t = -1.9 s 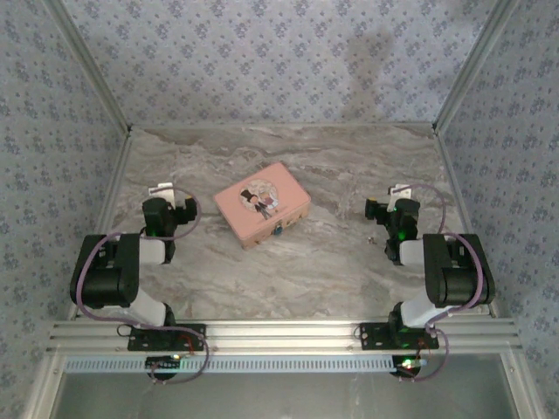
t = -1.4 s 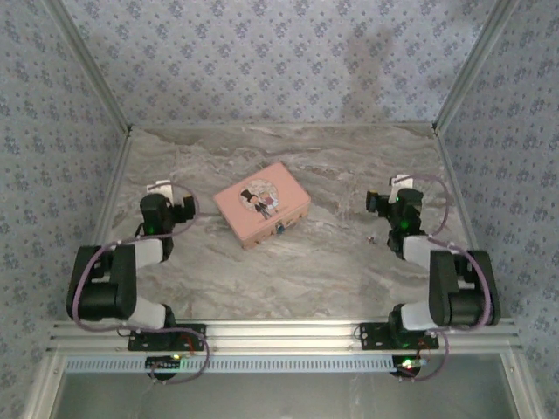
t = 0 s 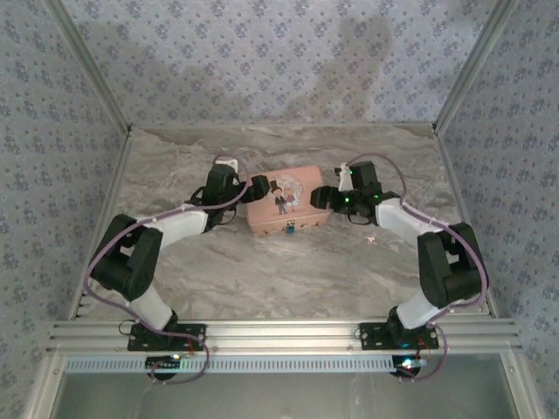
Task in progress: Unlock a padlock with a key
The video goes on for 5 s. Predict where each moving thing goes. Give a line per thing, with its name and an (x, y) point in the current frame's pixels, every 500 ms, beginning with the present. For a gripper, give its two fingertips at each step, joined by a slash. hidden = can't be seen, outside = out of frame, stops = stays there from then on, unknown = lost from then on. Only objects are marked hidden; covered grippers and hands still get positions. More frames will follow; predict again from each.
small silver keys on ring: (371, 239) (371, 239) (371, 239) (371, 239) (371, 239) (371, 239) hidden hidden hidden (336, 187) (322, 187)
robot's left gripper: (243, 184)/(265, 178) (238, 188)/(263, 181) (226, 196)/(250, 192) (260, 232)/(283, 235) (275, 240)/(298, 246) (275, 240)/(298, 245) (275, 240)/(298, 245) (273, 238)/(297, 242) (272, 207)/(295, 210) (292, 181)/(308, 192) (317, 182)/(326, 193)
robot's right gripper: (311, 198)/(328, 201) (317, 209)/(336, 213) (358, 212)/(374, 218) (371, 235)/(378, 238) (369, 238)/(377, 242) (369, 239)/(375, 242) (372, 237)/(373, 237) (374, 225)/(375, 225) (360, 192)/(361, 193) (335, 183)/(335, 183) (324, 185)/(324, 185)

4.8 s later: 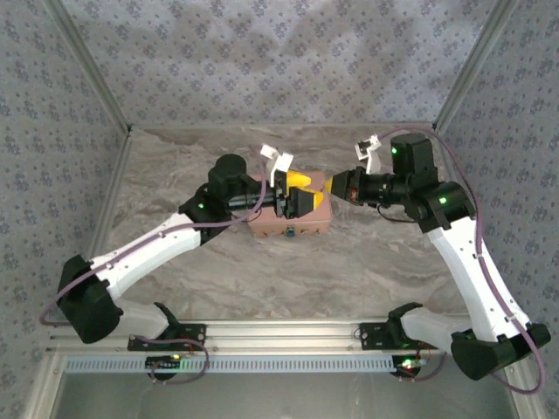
small silver keys on ring: (323, 189) (321, 186) (321, 185) (323, 184) (322, 183) (321, 183) (322, 184) (324, 186) (326, 193) (327, 203) (325, 205)
robot's left gripper: (310, 178)/(322, 191) (321, 182)/(325, 189) (323, 185)/(324, 187) (322, 187)/(324, 189) (322, 187)/(322, 187) (319, 181)/(325, 190) (322, 181)/(325, 185) (323, 183)/(323, 183) (325, 189)/(325, 189) (325, 202)/(325, 202) (323, 200)/(323, 200)
robot's right gripper: (325, 186)/(326, 186) (323, 184)/(323, 184) (323, 182)/(324, 182) (325, 181)/(325, 181) (325, 182)/(326, 182) (325, 182)/(325, 182) (325, 181)/(325, 181) (327, 182)/(327, 182) (335, 183)/(339, 186) (328, 189)/(331, 189) (322, 197)/(324, 196)

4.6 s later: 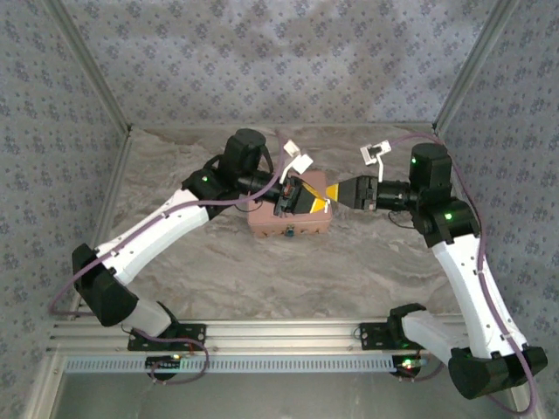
small silver keys on ring: (327, 204) (324, 206) (322, 205) (321, 203) (321, 199) (321, 196) (323, 193) (323, 197) (321, 203) stops
robot's left gripper: (325, 201)/(325, 201) (323, 200)/(323, 200) (321, 203)/(321, 203) (318, 195)/(320, 198) (316, 193)/(317, 198) (317, 192)/(318, 196) (317, 193)/(318, 196) (318, 196)/(318, 196) (315, 201)/(315, 201) (315, 208)/(315, 208) (315, 209)/(315, 209)
robot's right gripper: (327, 191)/(330, 191) (322, 197)/(324, 197) (321, 199)/(321, 199) (321, 197)/(321, 197) (323, 190)/(323, 190) (323, 189)/(323, 189) (325, 186)/(325, 186) (326, 188)/(327, 187) (327, 192)/(333, 190) (319, 202)/(324, 199) (321, 207)/(322, 207)

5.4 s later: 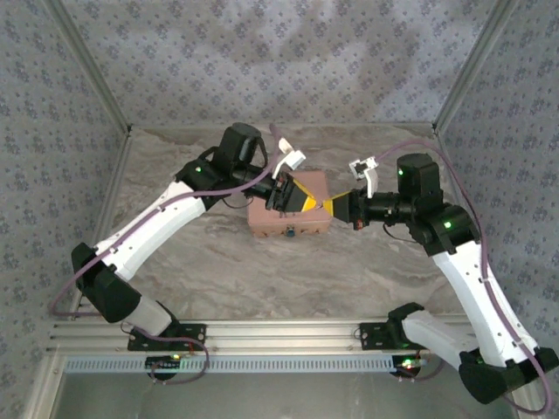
small silver keys on ring: (319, 207) (325, 188) (327, 172) (329, 173) (329, 175) (323, 179) (311, 186) (311, 185) (313, 181) stops
robot's left gripper: (313, 197)/(315, 201) (307, 168)/(314, 161) (320, 174)/(325, 162) (327, 170)/(329, 162) (329, 166)/(329, 166) (315, 165)/(315, 165) (307, 174)/(307, 174) (308, 175)/(308, 175) (311, 165)/(311, 165) stops
robot's right gripper: (324, 204)/(325, 204) (327, 186)/(328, 185) (328, 172)/(328, 171) (326, 172)/(327, 171) (329, 176)/(330, 175) (326, 194)/(343, 181) (333, 181)/(346, 179) (322, 172)/(324, 173) (317, 176)/(318, 175) stops

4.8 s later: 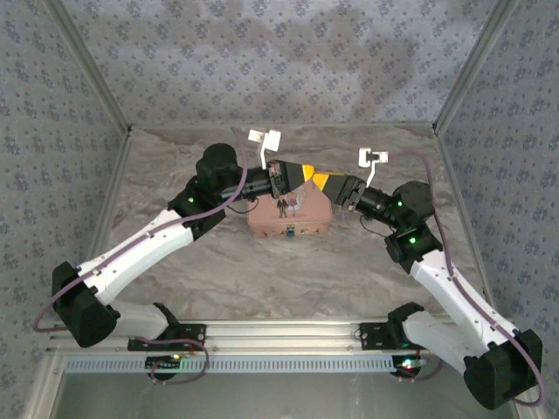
robot's left gripper: (312, 166)/(312, 166) (312, 165)/(312, 165) (311, 166)/(314, 166) (312, 167)/(312, 167) (313, 167)/(313, 167) (312, 166)/(312, 166) (312, 166)/(312, 166) (282, 190)/(294, 190) (266, 239)/(284, 239) (257, 225)/(276, 224) (259, 214)/(281, 214)
robot's right gripper: (314, 177)/(315, 176) (316, 173)/(316, 173) (315, 176)/(316, 176) (317, 179)/(317, 178) (313, 180)/(314, 178) (314, 178)/(314, 178) (315, 178)/(315, 178) (335, 181)/(335, 181) (346, 203)/(347, 203) (340, 218)/(341, 218) (329, 216)/(329, 216)

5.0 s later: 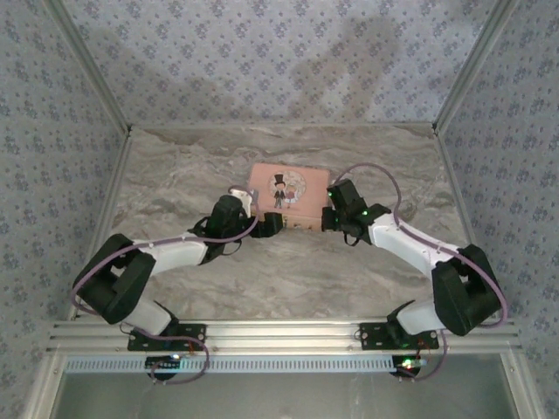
pink box with cartoon lid: (289, 196) (288, 195) (288, 192) (289, 191) (289, 191) (289, 190) (290, 189) (290, 187) stops
small blue padlock: (282, 224) (282, 222) (286, 220) (287, 218) (293, 218) (286, 217) (285, 215) stops
robot's left gripper: (258, 214)/(281, 214) (269, 224)/(290, 230) (285, 219)/(302, 225) (288, 218)/(299, 221) (292, 218)/(301, 221) (287, 217)/(297, 218) (289, 215)/(296, 215) (290, 212)/(293, 212) stops

